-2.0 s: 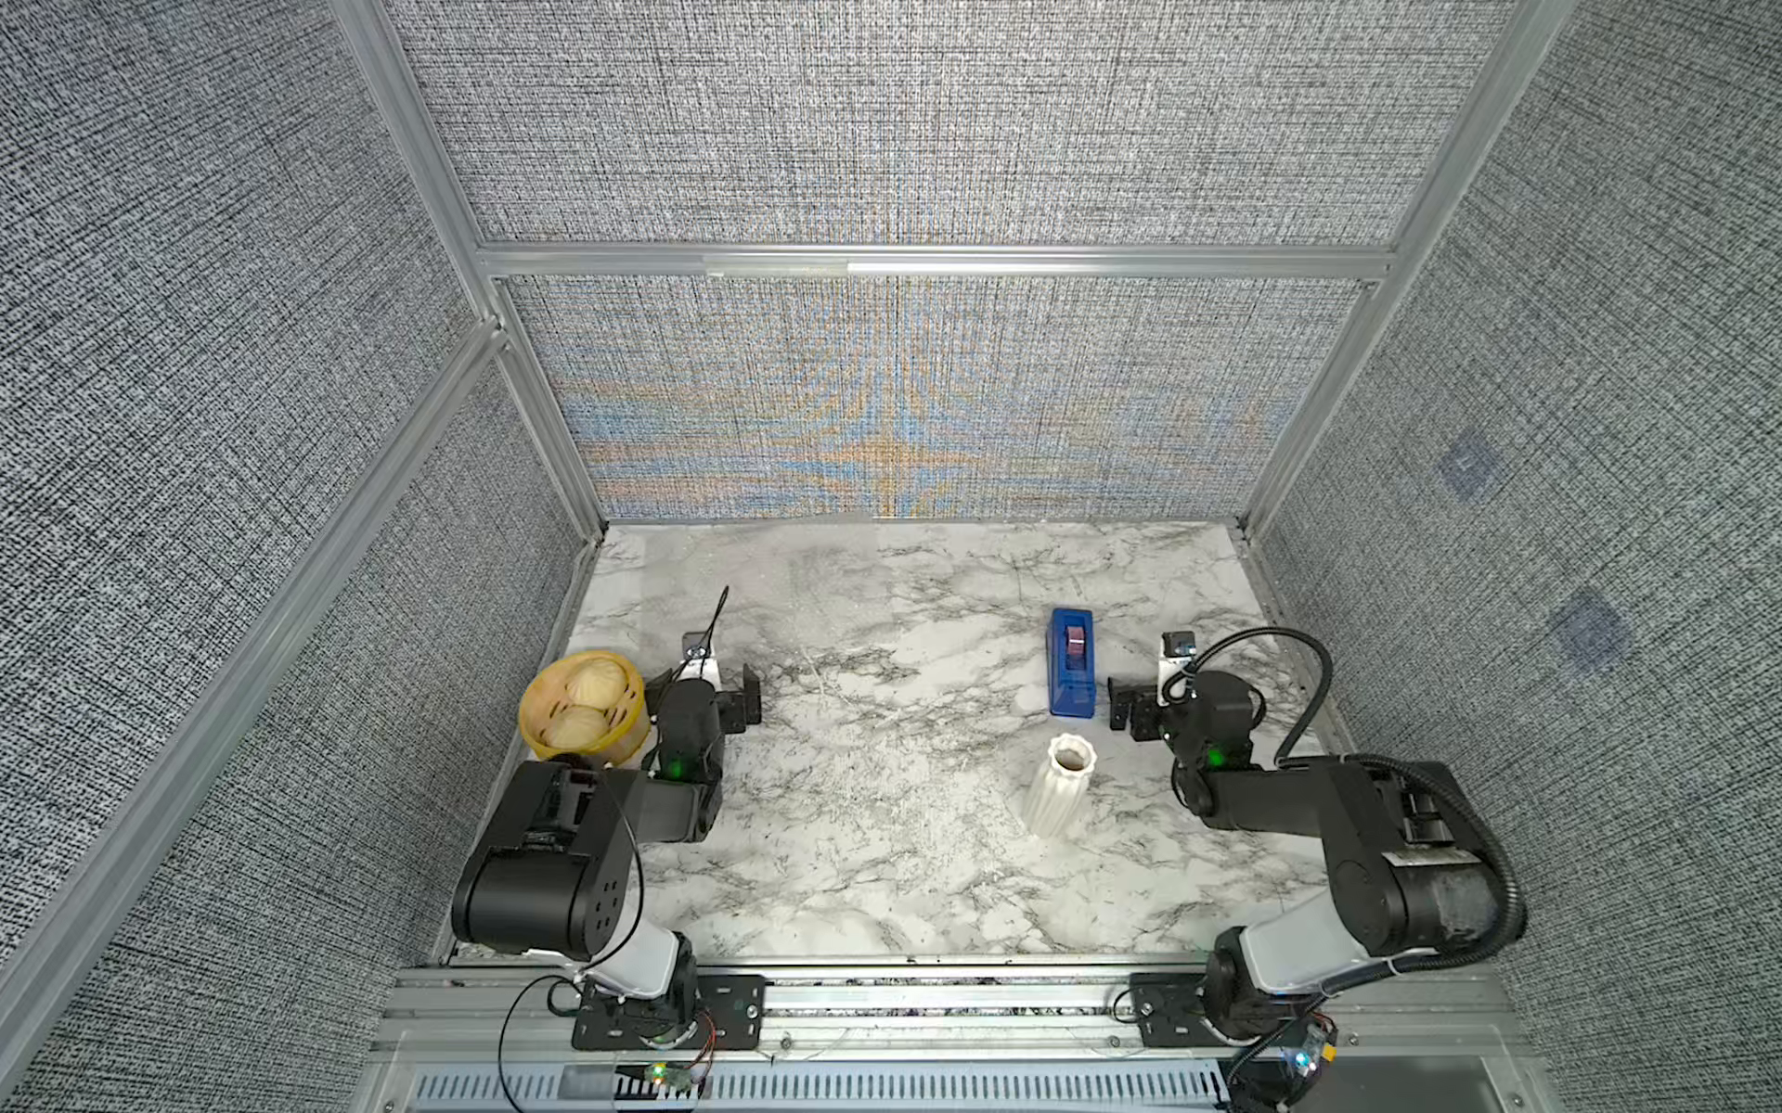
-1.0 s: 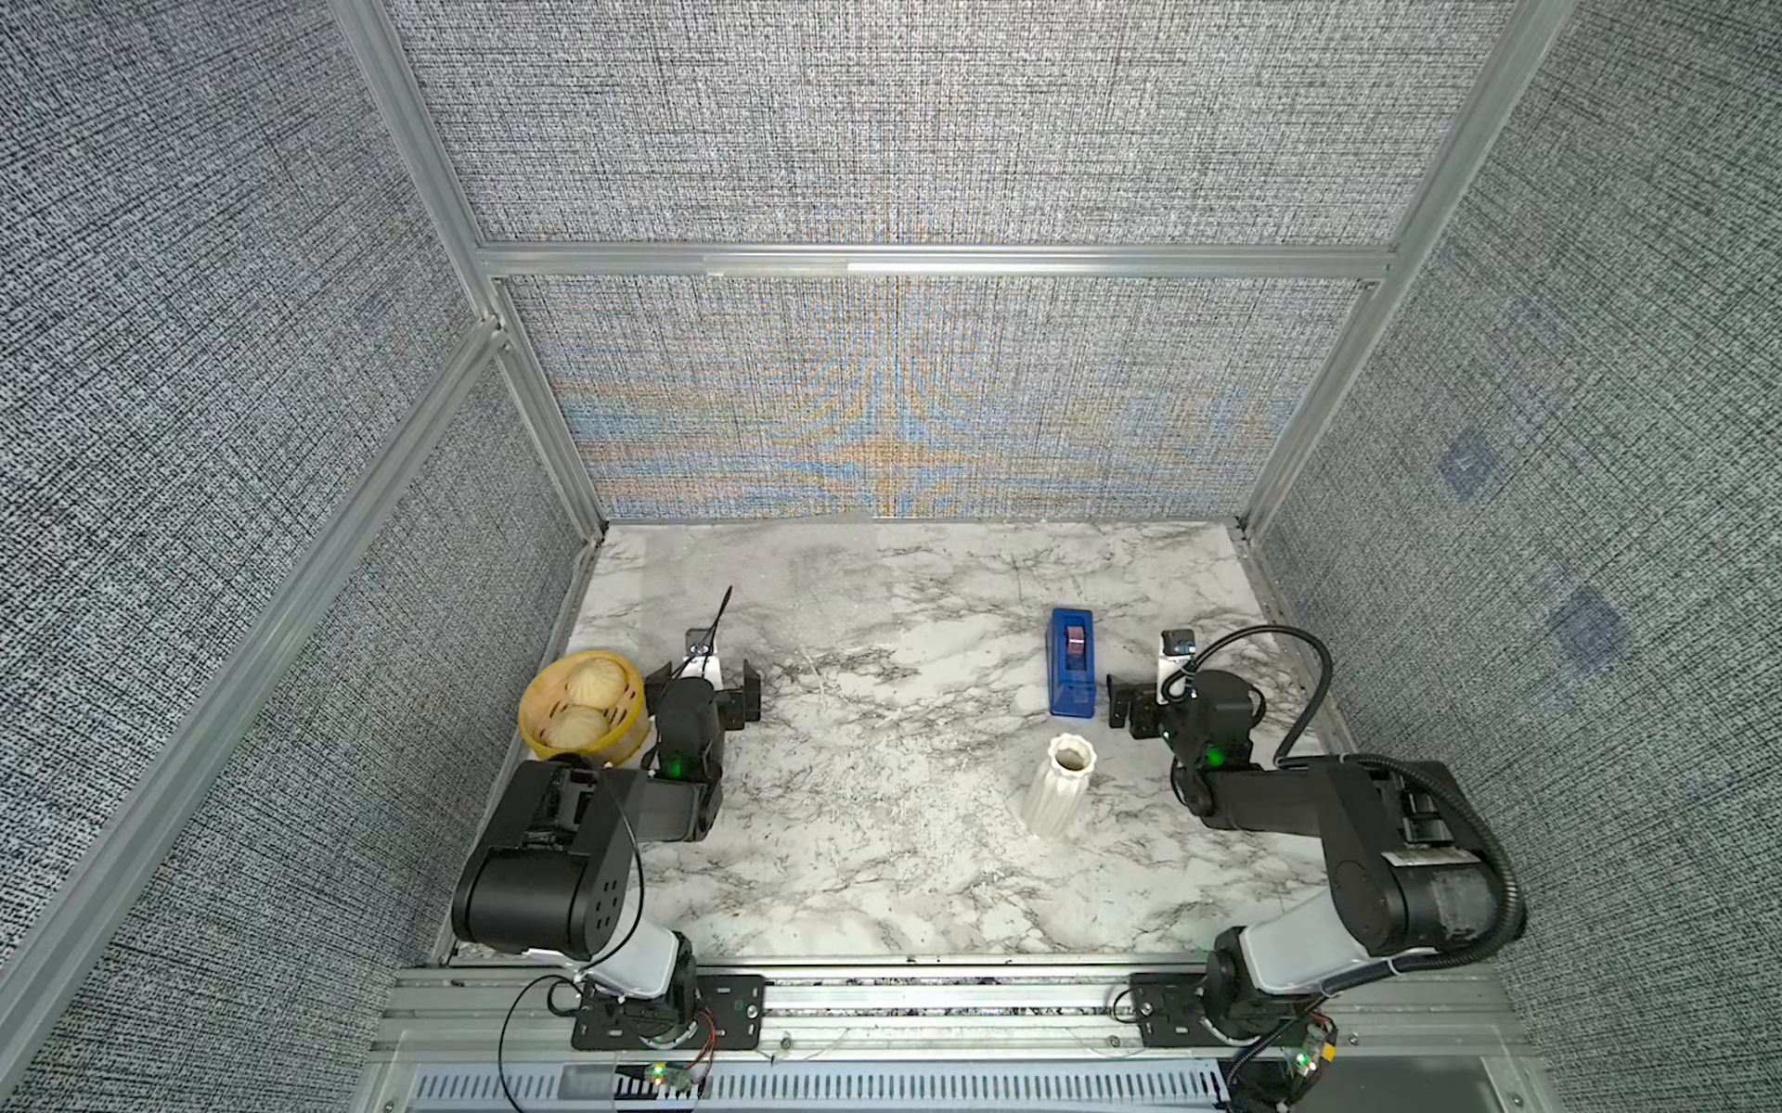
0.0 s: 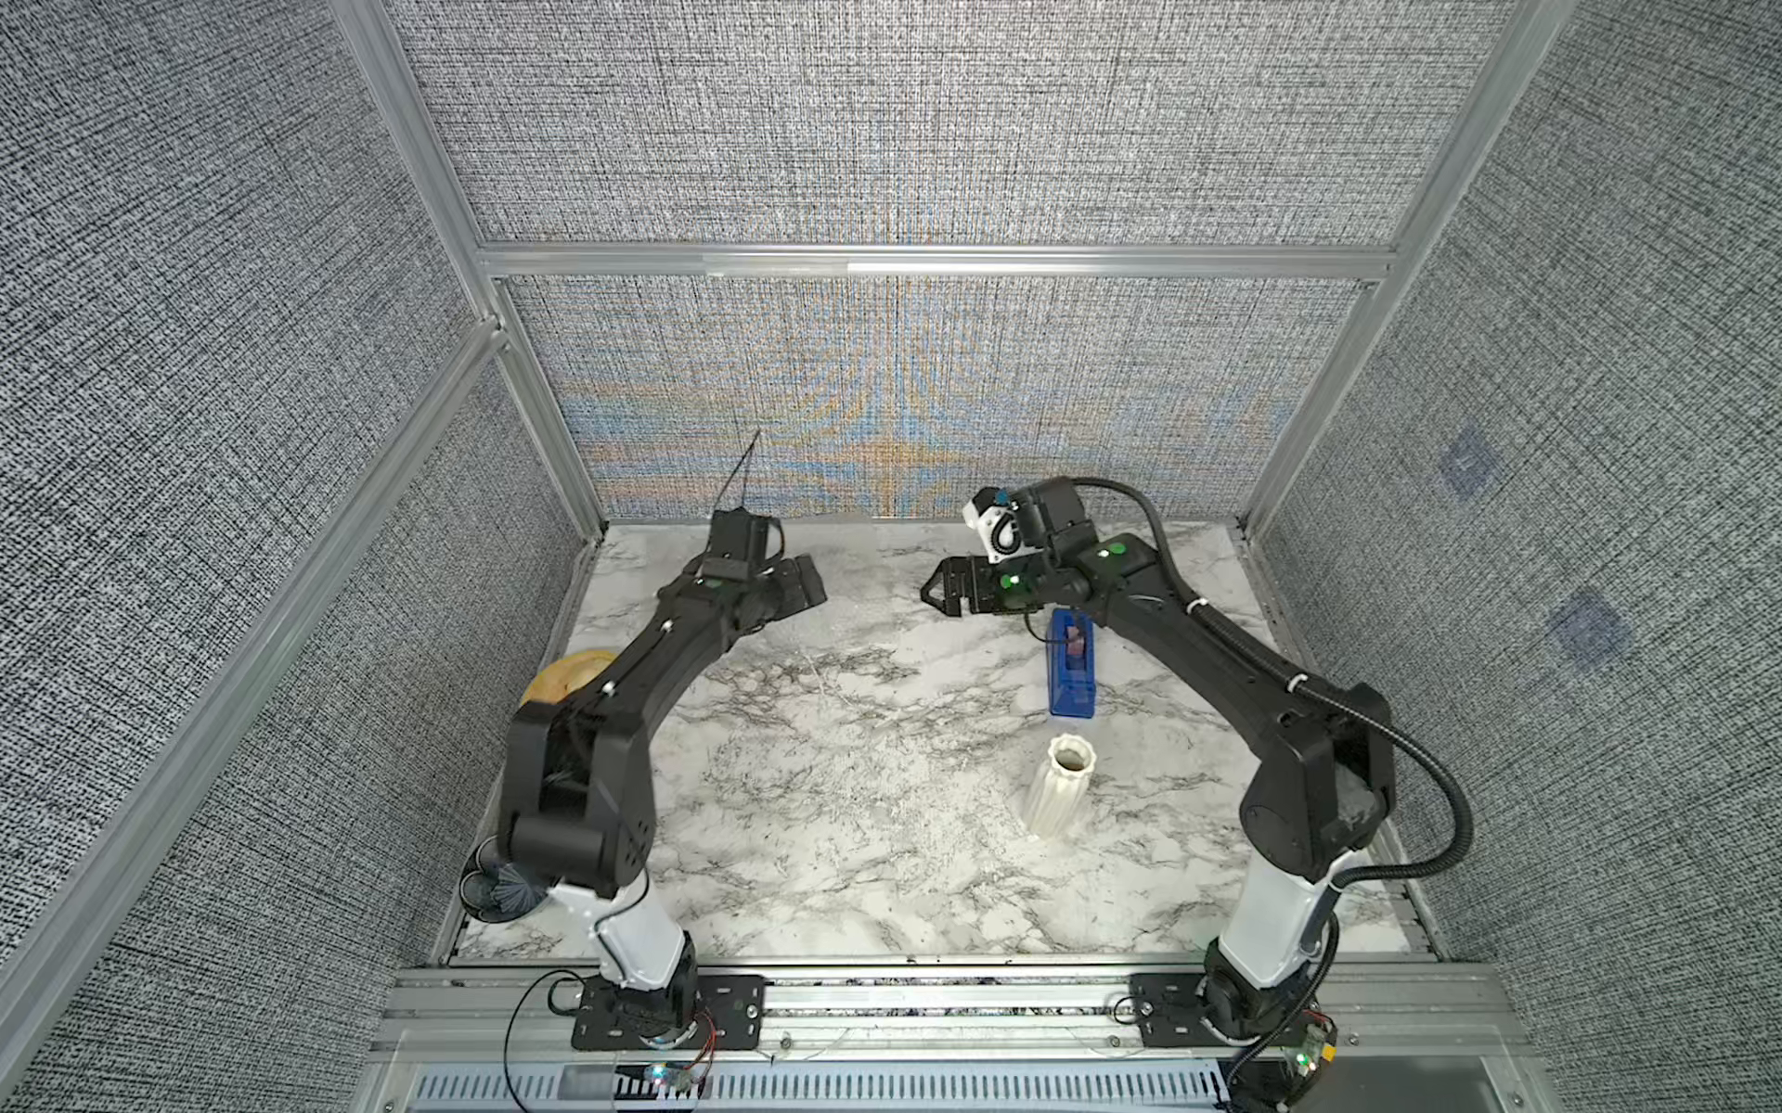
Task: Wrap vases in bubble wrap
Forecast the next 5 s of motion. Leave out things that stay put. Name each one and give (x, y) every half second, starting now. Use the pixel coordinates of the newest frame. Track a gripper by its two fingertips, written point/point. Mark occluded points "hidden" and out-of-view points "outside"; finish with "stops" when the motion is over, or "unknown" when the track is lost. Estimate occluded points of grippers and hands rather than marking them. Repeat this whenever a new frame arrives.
clear bubble wrap sheet: (885, 601) (885, 601) (884, 619) (880, 654) (913, 779) (897, 785) (897, 745) stops
robot's left gripper: (764, 601)/(820, 578) (844, 589)/(901, 587) (856, 622)/(895, 623) (878, 677)/(881, 678) (875, 780)/(887, 819) (752, 739)/(810, 714) (766, 739)/(815, 701) (782, 676)/(837, 648) (837, 665)/(884, 661) (862, 650)/(909, 654) (851, 649)/(903, 672)
robot's right gripper: (925, 591)/(978, 590) (1022, 599)/(1079, 611) (1018, 603)/(1071, 615) (1011, 614)/(1058, 631) (974, 590)/(1015, 606) (908, 665)/(953, 646) (937, 668)/(940, 667) (940, 656)/(954, 658) (1004, 666)/(1064, 647) (1034, 764)/(1101, 736) (1038, 775)/(1075, 759)

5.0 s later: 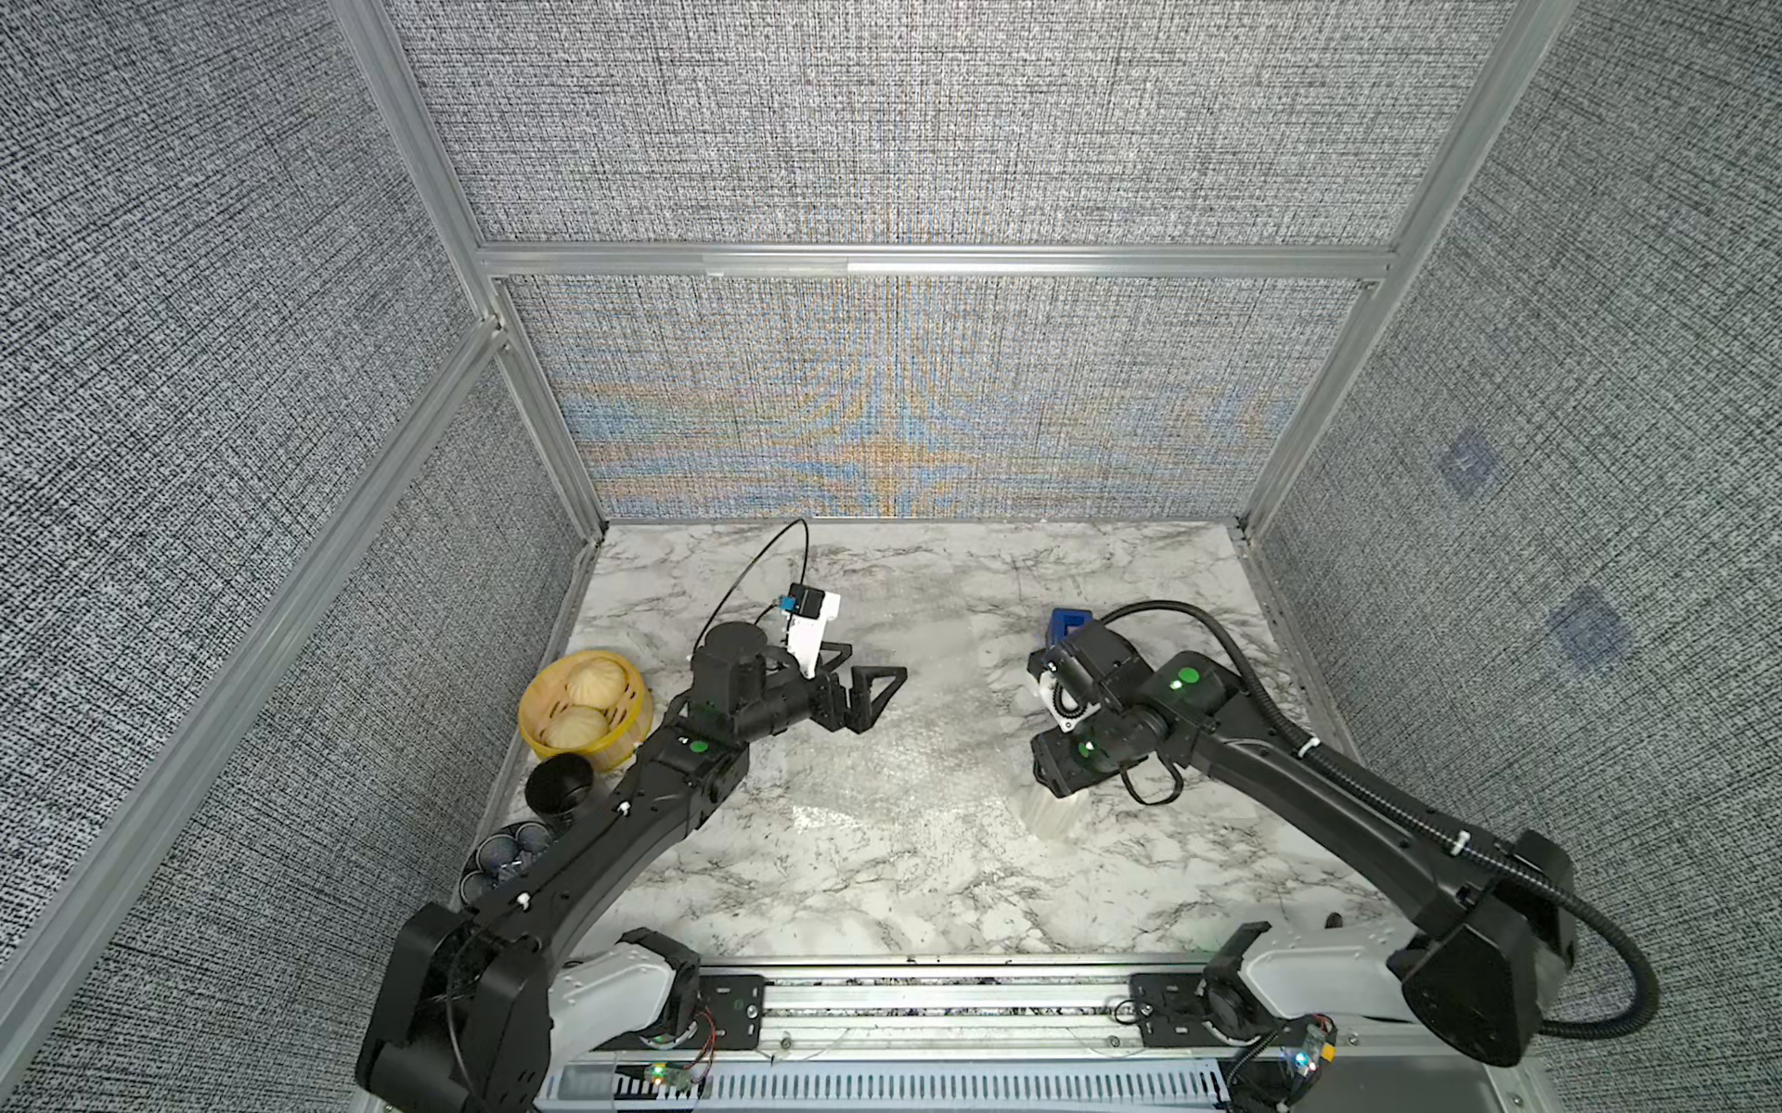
white ribbed vase: (1061, 785) (1041, 812) (899, 779) (881, 742) (888, 748) (889, 751) (886, 751) (885, 749) (889, 735) (894, 716) (894, 715)
robot's left gripper: (851, 649)/(903, 672) (821, 673)/(878, 704) (780, 671)/(846, 696) (771, 697)/(838, 718) (763, 704)/(831, 722) (757, 700)/(827, 714) (742, 709)/(811, 703) (708, 716)/(783, 704) (708, 712)/(783, 702) (708, 708)/(784, 699) (728, 708)/(800, 702)
robot's right gripper: (1038, 775)/(1075, 759) (1029, 742)/(1059, 739) (936, 721)/(950, 743) (904, 682)/(908, 709) (936, 712)/(945, 752) (982, 672)/(1010, 721) (900, 758)/(887, 685) (883, 776)/(868, 718) (879, 743)/(871, 704) (889, 748)/(881, 702) (934, 798)/(921, 742)

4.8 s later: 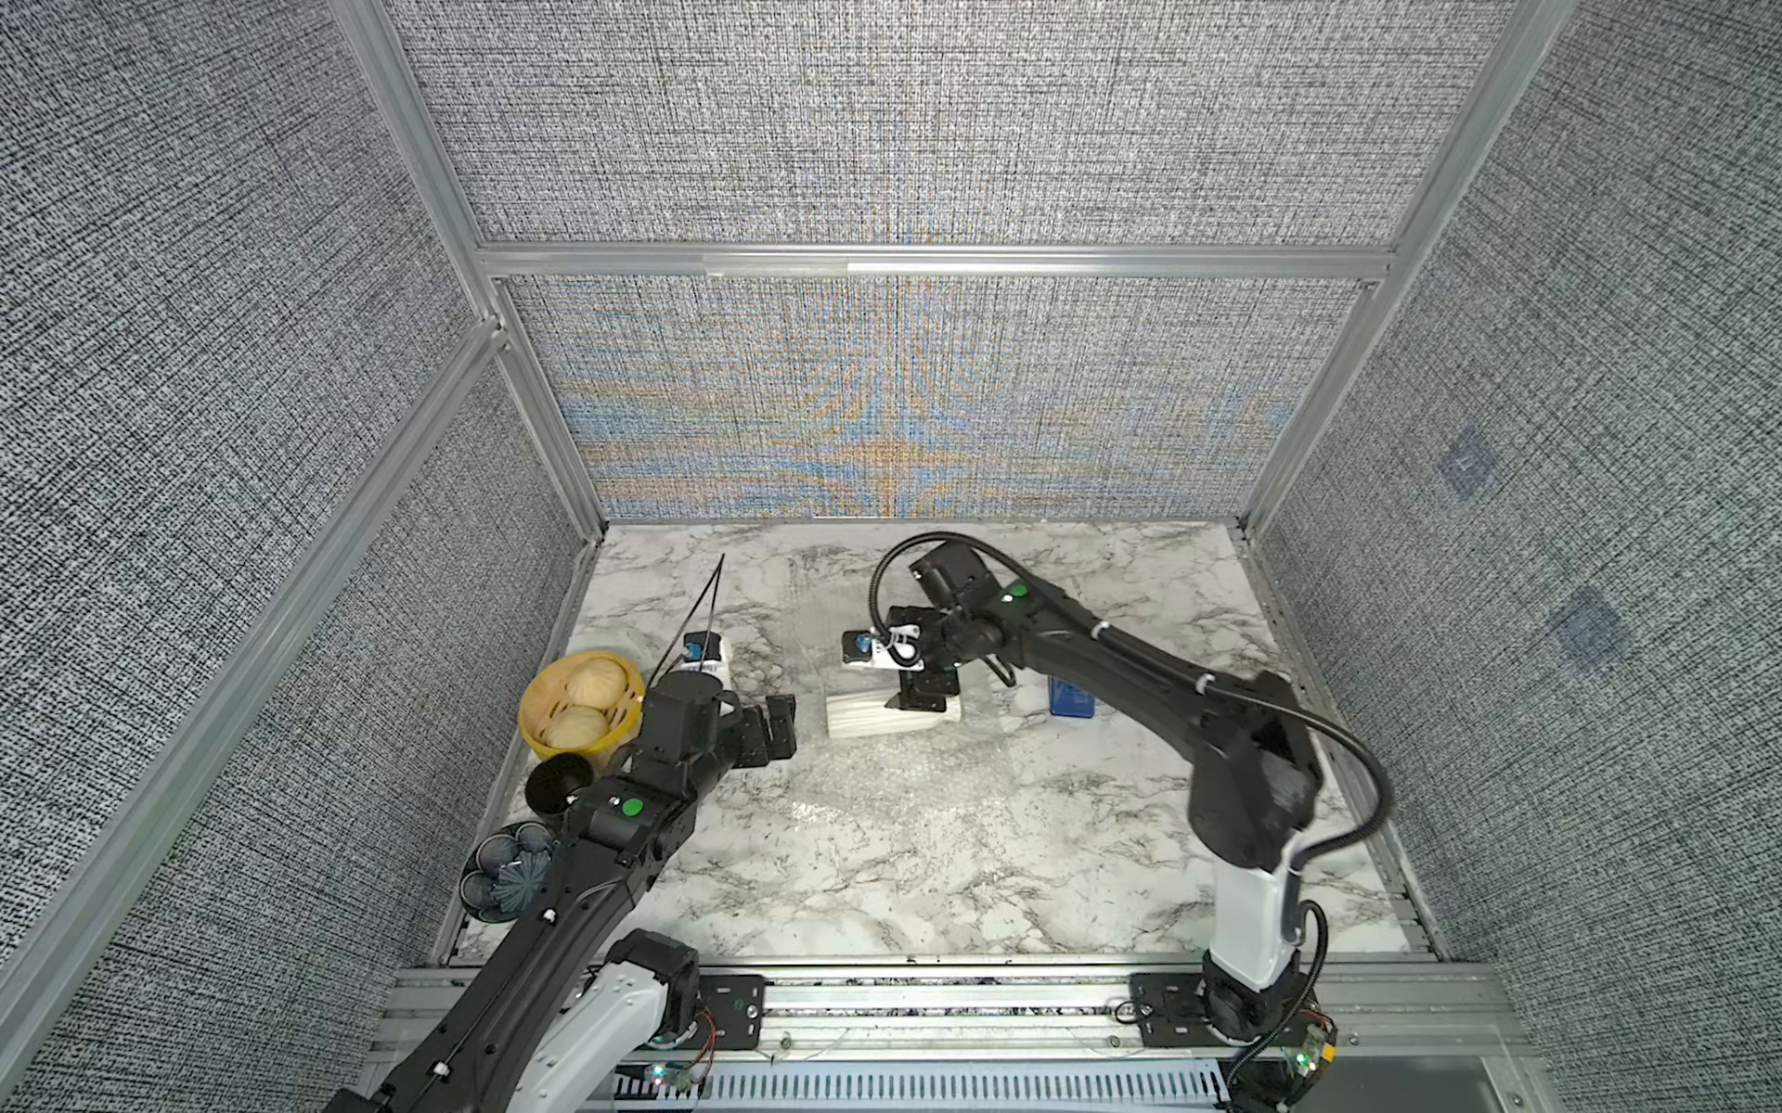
clear bubble wrap sheet: (897, 737) (897, 737) (897, 727) (898, 717) (900, 709) (903, 704) (906, 704) (907, 700) (905, 693) (905, 693) (905, 707)
robot's left gripper: (717, 706)/(791, 700) (737, 699)/(808, 694) (745, 689)/(812, 709) (830, 754)/(847, 813) (844, 705)/(858, 750) (836, 698)/(854, 750) (857, 706)/(863, 747) (863, 699)/(869, 735) (860, 680)/(869, 709) (856, 683)/(864, 712) (757, 586)/(783, 613)
robot's right gripper: (890, 707)/(884, 647) (932, 820)/(924, 772) (920, 788)/(919, 787) (906, 754)/(906, 753) (906, 756)/(906, 755) (903, 740)/(903, 738) (907, 728)/(907, 727) (971, 675)/(991, 633) (900, 762)/(892, 694) (896, 724)/(890, 668) (899, 722)/(895, 686)

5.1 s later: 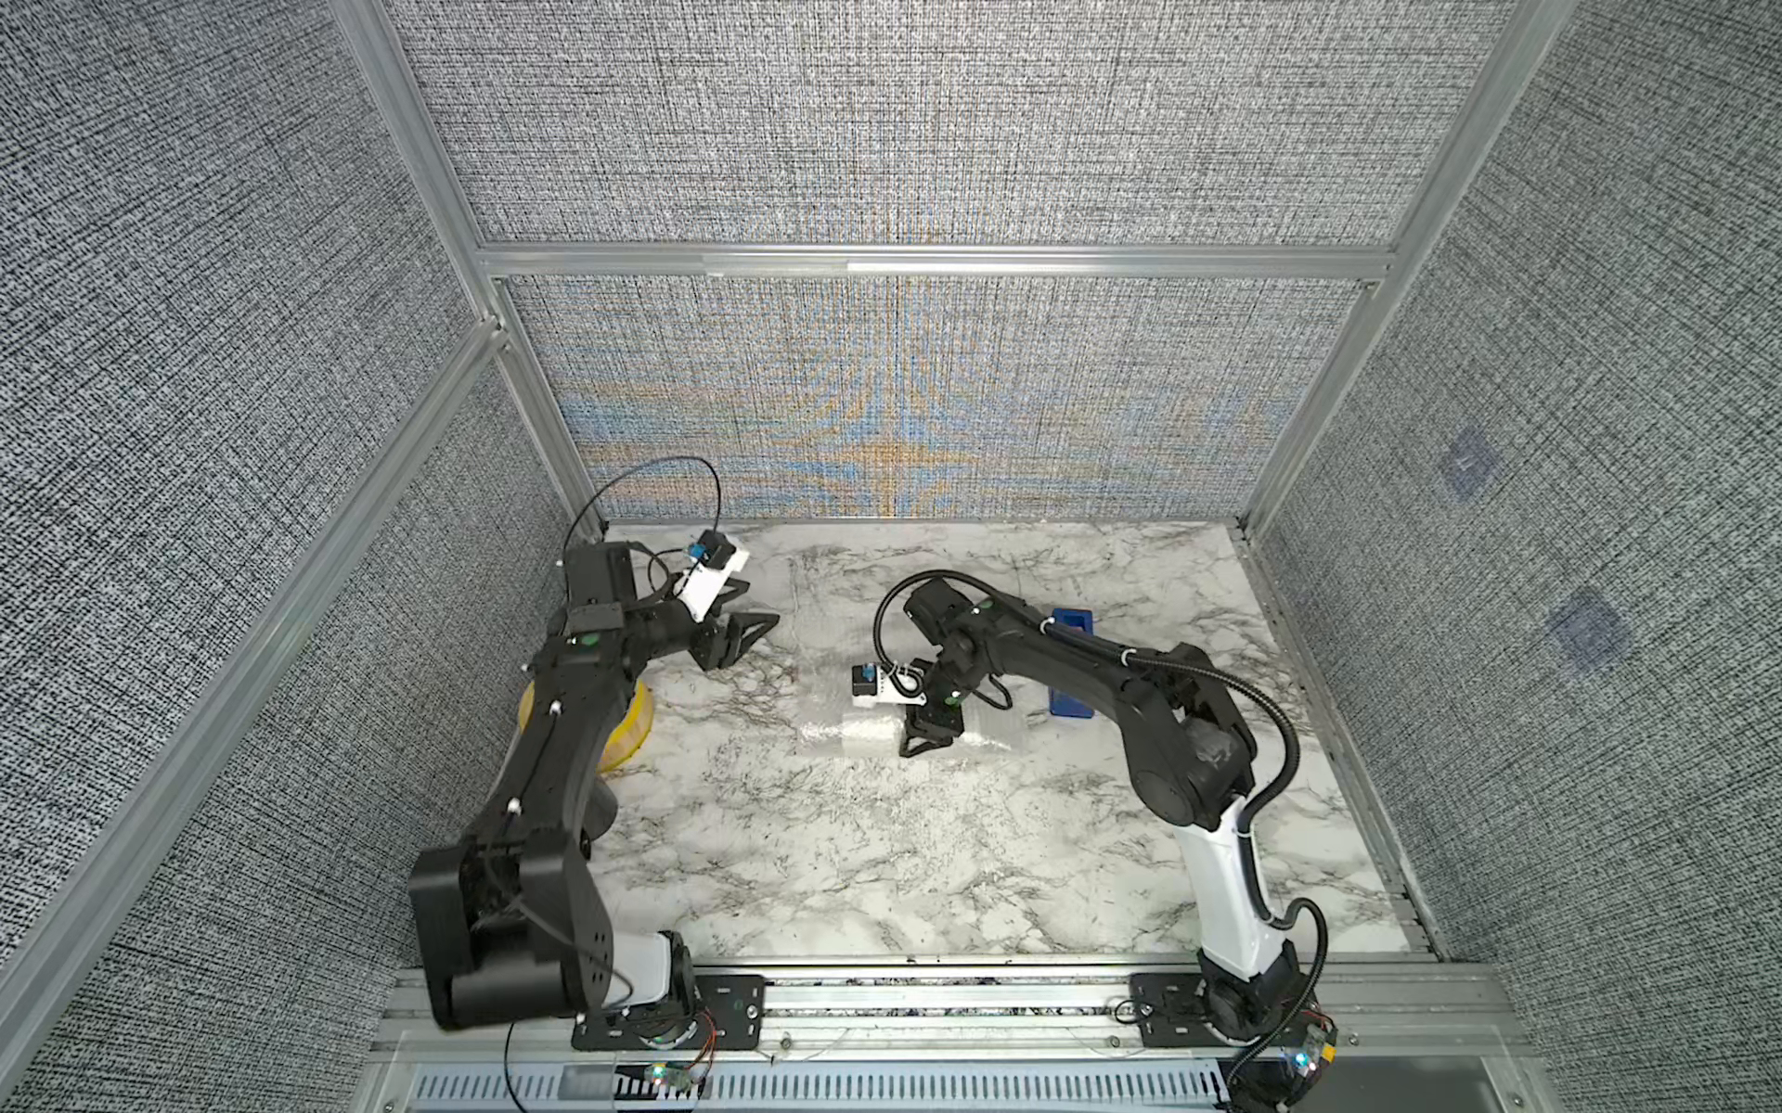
white ribbed vase: (905, 735) (922, 781) (932, 790) (933, 781) (938, 750) (938, 747) (938, 748) (943, 761) (958, 770) stops
clear bubble wrap sheet: (905, 712) (927, 759) (935, 770) (936, 766) (936, 746) (936, 744) (936, 746) (945, 758) stops
robot's left gripper: (749, 587)/(777, 619) (863, 741)/(866, 811) (906, 754)/(895, 804) (903, 743)/(896, 787) (909, 724)/(919, 751) (914, 734)/(928, 753) (900, 722)/(915, 745) (797, 633)/(833, 671) (892, 734)/(896, 813) (935, 720)/(926, 783) (939, 731)/(932, 775)
robot's right gripper: (906, 751)/(904, 718) (909, 795)/(918, 794) (908, 797)/(918, 796) (993, 687)/(1035, 657) (974, 784)/(984, 707) (938, 774)/(927, 707) (931, 755)/(925, 719) (937, 771)/(933, 731) (949, 783)/(953, 757) (957, 783)/(962, 762) (999, 669)/(1028, 640)

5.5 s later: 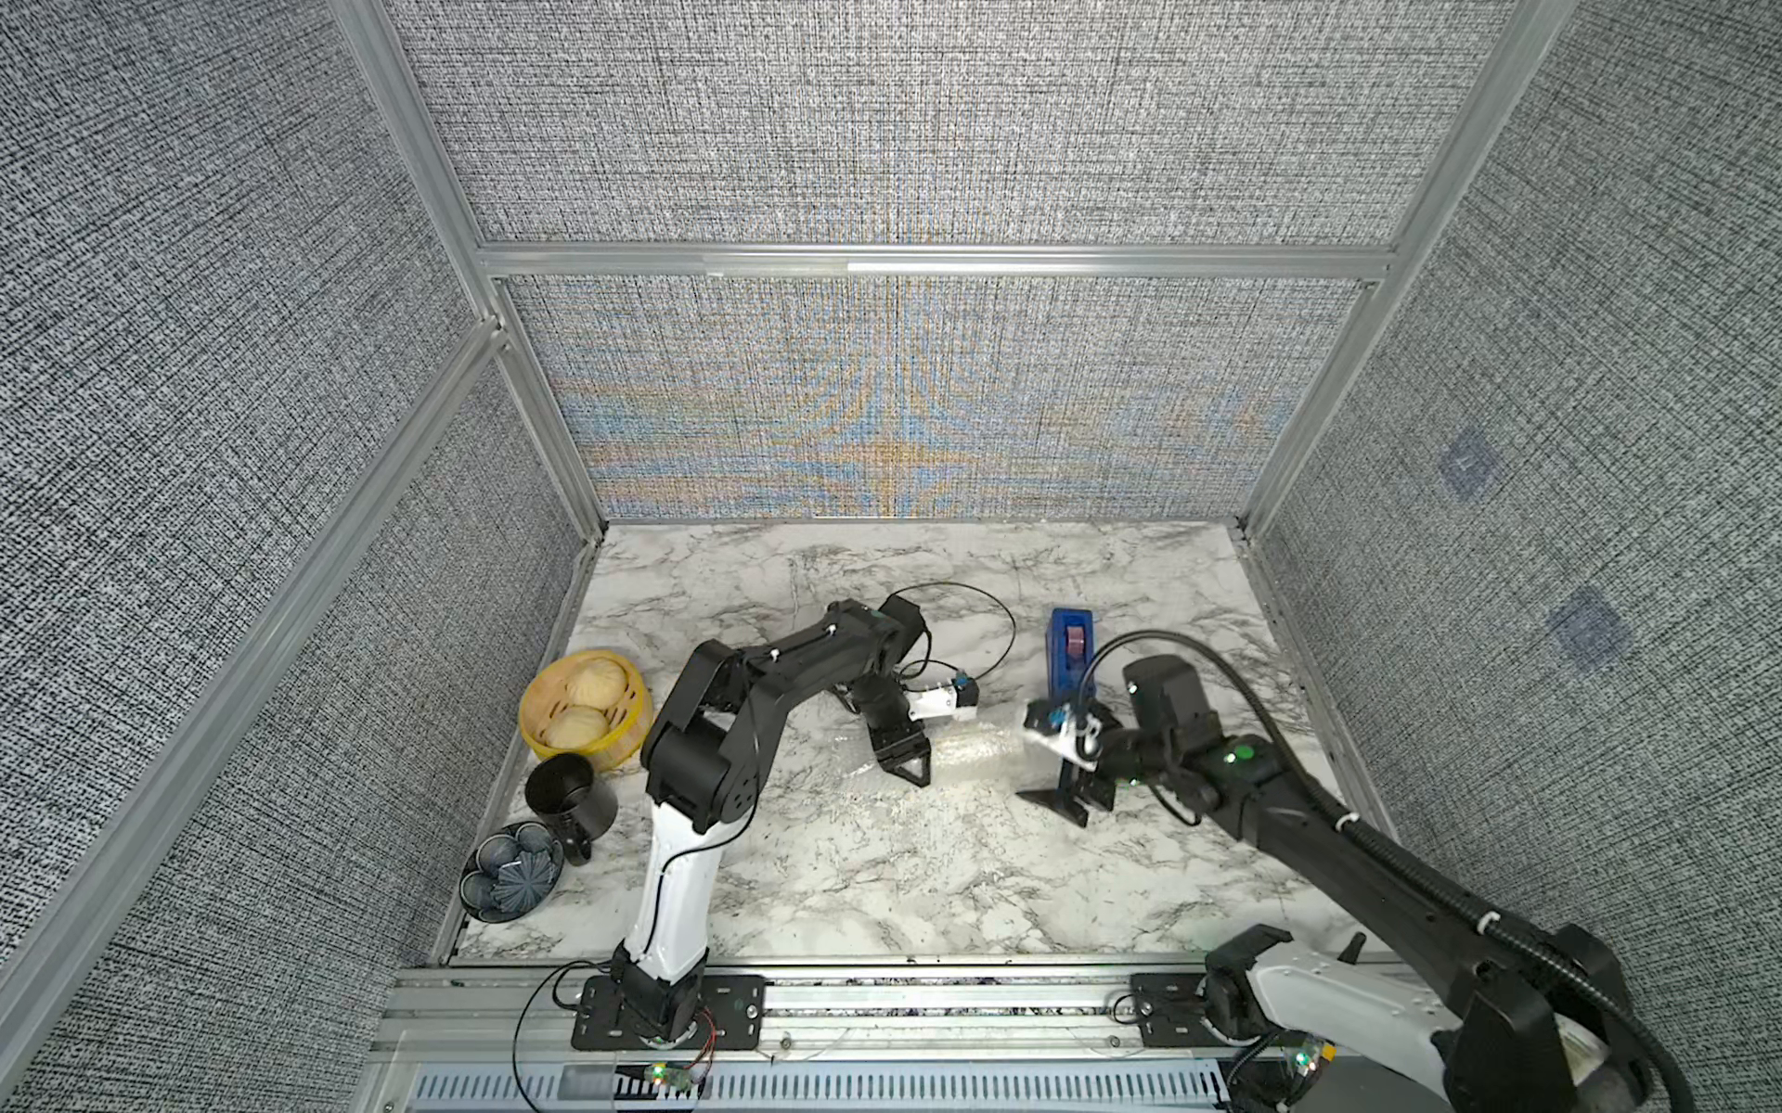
robot's left gripper: (916, 753)/(925, 783) (906, 761)/(917, 780) (887, 728)/(906, 755) (839, 686)/(868, 755) (930, 718)/(919, 789) (959, 730)/(949, 772) (930, 722)/(930, 766) (934, 740)/(947, 754) (942, 751)/(954, 758) (919, 783)/(936, 778) (923, 778)/(939, 772)
robot's right gripper: (1019, 792)/(1034, 719) (948, 785)/(936, 716) (936, 778)/(926, 737) (948, 775)/(949, 744) (957, 779)/(961, 760) (962, 778)/(970, 755) (1078, 673)/(1119, 642) (986, 782)/(990, 704) (964, 774)/(953, 708) (1056, 622)/(1097, 609) (1101, 653)/(1114, 671)

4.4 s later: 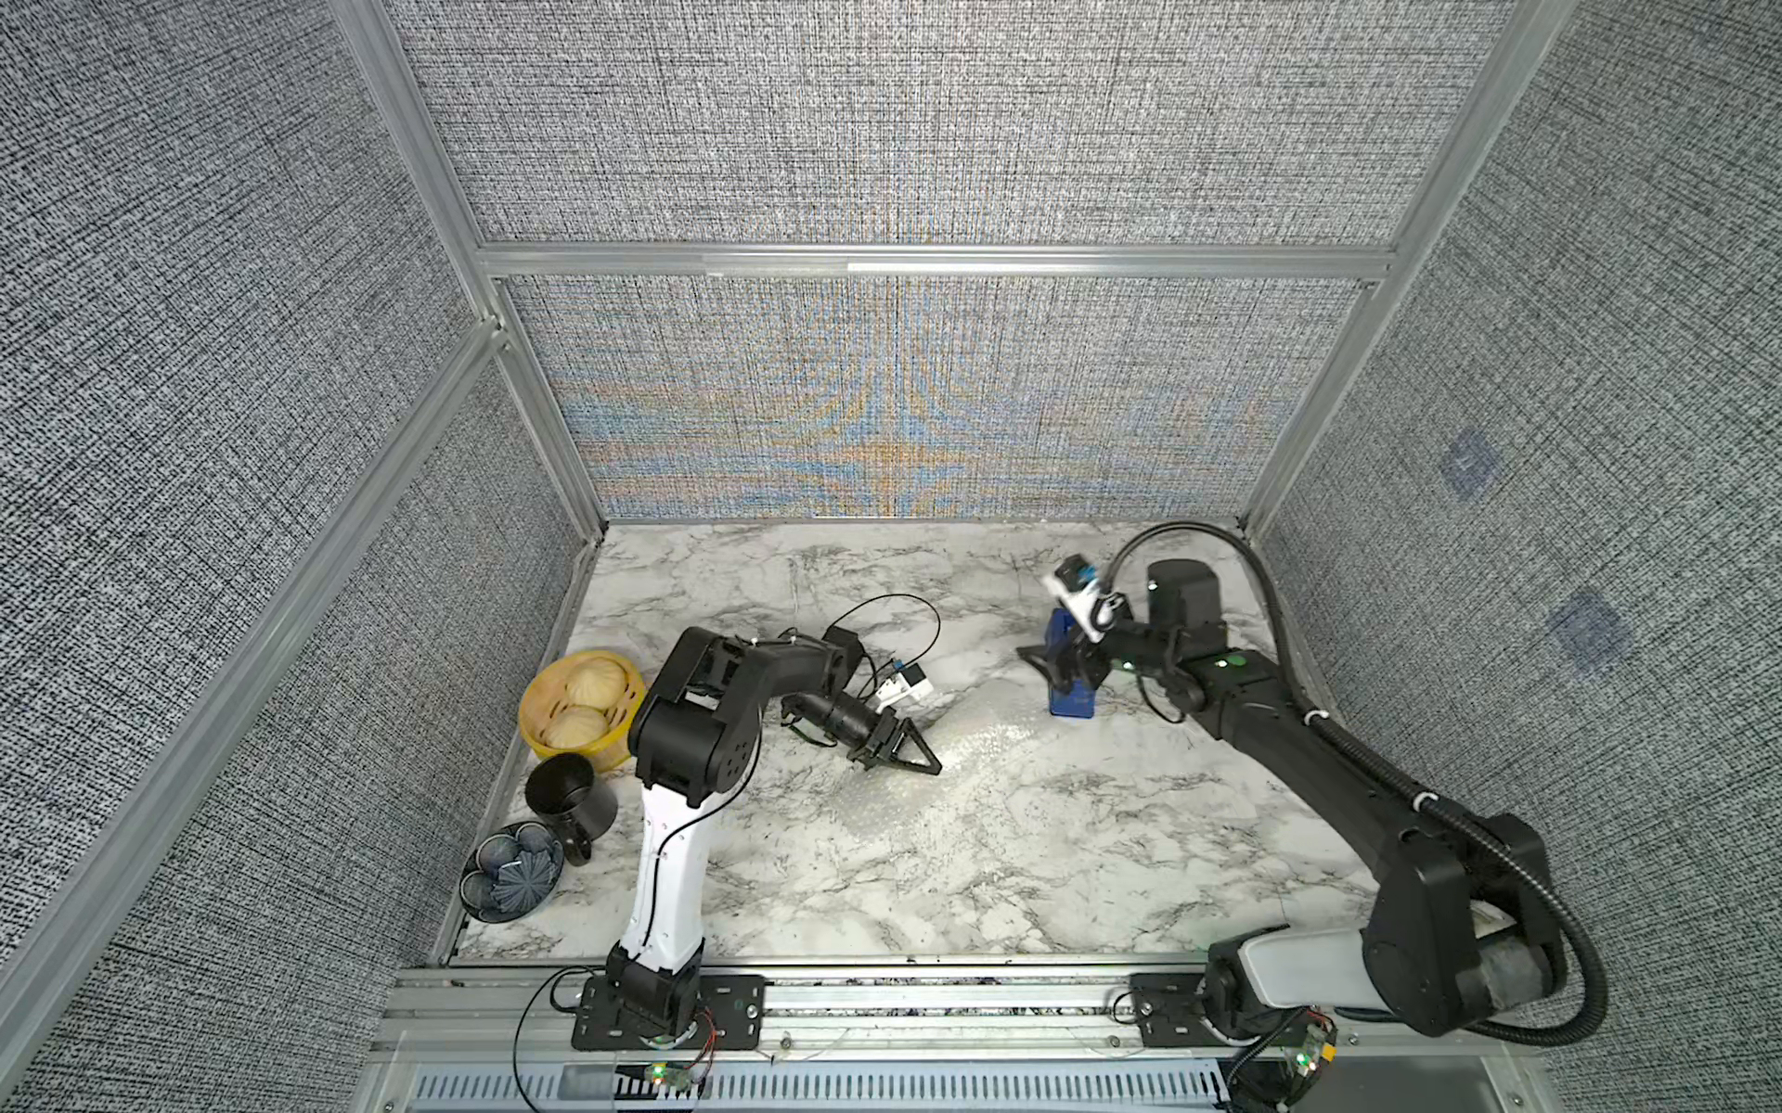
robot's right gripper: (1019, 649)/(1059, 602) (1105, 642)/(1118, 658) (1082, 655)/(1092, 667) (1076, 654)/(1083, 665) (1073, 665)/(1076, 671) (1082, 642)/(1083, 643) (1085, 634)/(1085, 635) (1081, 656)/(1081, 657) (1075, 680)/(1075, 681) (1070, 691)/(1070, 692) (1077, 746)/(1077, 747)

